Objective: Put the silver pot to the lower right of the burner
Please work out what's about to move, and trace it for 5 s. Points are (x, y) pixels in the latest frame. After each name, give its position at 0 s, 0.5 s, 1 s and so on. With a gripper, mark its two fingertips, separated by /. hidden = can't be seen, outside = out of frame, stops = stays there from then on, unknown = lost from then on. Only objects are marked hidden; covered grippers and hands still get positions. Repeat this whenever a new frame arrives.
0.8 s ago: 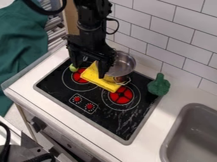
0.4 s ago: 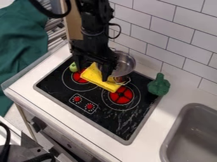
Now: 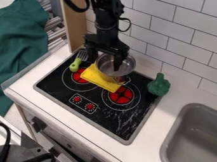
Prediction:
silver pot: (116, 67) (115, 67) (113, 68) (113, 69) (113, 69) (113, 69) (114, 66) (115, 60) (111, 61) (99, 90) (109, 111)
black robot gripper: (93, 63)/(116, 71) (98, 67)/(121, 71) (96, 60)/(118, 65) (91, 56)/(113, 61) (87, 57)/(108, 63) (89, 67)/(106, 73) (93, 67)/(103, 71) (97, 62)/(99, 63) (89, 63)/(92, 64) (75, 90)/(78, 91) (86, 111)/(89, 112)

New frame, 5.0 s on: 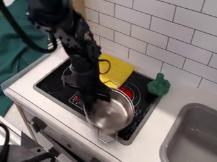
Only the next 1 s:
silver pot: (109, 111) (118, 116) (128, 116)
black robot gripper: (86, 111)/(89, 112) (95, 115)/(98, 116) (106, 115)/(109, 115)

